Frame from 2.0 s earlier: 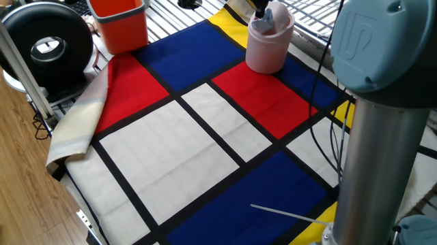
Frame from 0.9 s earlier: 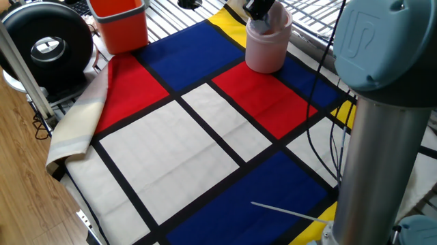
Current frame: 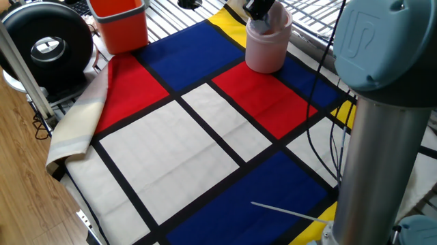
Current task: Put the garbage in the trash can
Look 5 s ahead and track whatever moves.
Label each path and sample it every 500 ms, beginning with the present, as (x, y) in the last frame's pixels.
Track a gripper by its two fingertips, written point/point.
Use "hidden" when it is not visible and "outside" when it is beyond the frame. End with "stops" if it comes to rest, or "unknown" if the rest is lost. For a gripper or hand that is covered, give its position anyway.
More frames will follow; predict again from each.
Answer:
crumpled paper ball: (260, 24) (266, 20) (267, 19) (268, 20) stops
gripper: (253, 26)/(253, 26) (258, 20)/(259, 20) (259, 17)/(260, 17) (262, 14)/(262, 14) (263, 12)/(263, 12) (258, 10)/(259, 10) (252, 11)/(252, 10) (251, 14)/(251, 14) (256, 16)/(256, 15) (258, 13)/(258, 13) (257, 11)/(258, 11)

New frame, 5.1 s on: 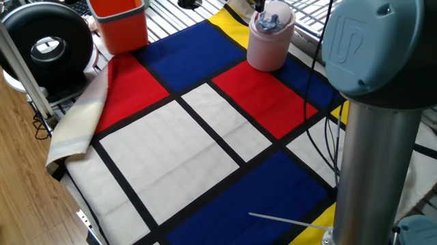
crumpled paper ball: (269, 23) (267, 23) (270, 25) (270, 25) (270, 25) (270, 25) (271, 26) (271, 29) (267, 37) (255, 66) (251, 69)
gripper: (257, 11)/(258, 11) (257, 14)/(257, 14) (256, 20)/(256, 19) (256, 20)/(256, 20) (257, 15)/(257, 14) (261, 12)/(261, 12) (262, 14)/(262, 13) (262, 18)/(262, 17) (261, 24)/(261, 24) (261, 25)/(261, 25) (261, 21)/(261, 21)

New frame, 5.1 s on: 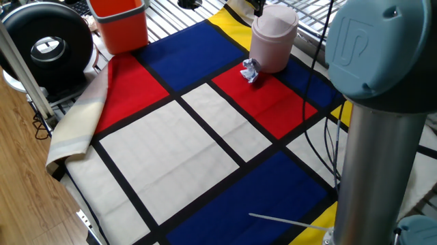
gripper: (253, 18)/(259, 14) (244, 23)/(255, 14) (238, 33)/(251, 20) (235, 41)/(251, 26) (238, 49)/(253, 33) (238, 55)/(253, 39) (237, 59)/(252, 43) (237, 61)/(251, 45) stops

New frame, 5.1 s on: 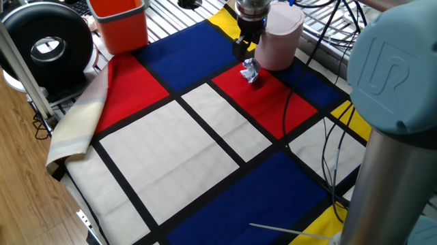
gripper: (239, 61)/(252, 47) (242, 61)/(254, 48) (244, 60)/(256, 47) (248, 61)/(259, 48) (251, 63)/(263, 49) (254, 64)/(265, 51) (252, 67)/(264, 54) (247, 69)/(260, 56) (247, 68)/(260, 54) (243, 65)/(256, 52) (242, 64)/(255, 50)

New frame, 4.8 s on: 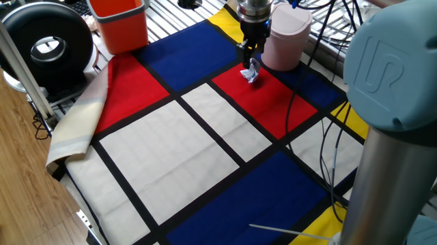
gripper: (246, 67)/(259, 53) (243, 65)/(256, 51) (242, 64)/(254, 51) (243, 60)/(249, 54) (242, 63)/(252, 55) (245, 67)/(257, 55) (242, 70)/(254, 57) (238, 77)/(249, 63) (237, 81)/(248, 67) (238, 80)/(249, 66) (241, 80)/(252, 66)

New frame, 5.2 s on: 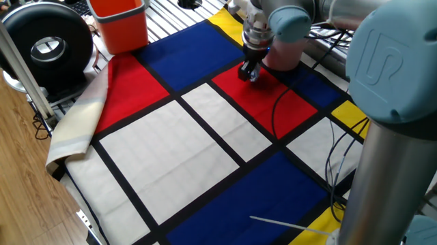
crumpled paper ball: (252, 70) (250, 67) (249, 65) (249, 65) (252, 51) (258, 24) (258, 24) (265, 23) (279, 21) stops
gripper: (246, 79)/(253, 71) (249, 73)/(250, 73) (248, 60)/(248, 60) (250, 45)/(251, 45) (256, 33)/(256, 33) (263, 27)/(263, 27) (271, 24)/(271, 24) (276, 25)/(277, 24) (277, 27)/(277, 26) (275, 29)/(276, 29) (272, 33)/(273, 31)

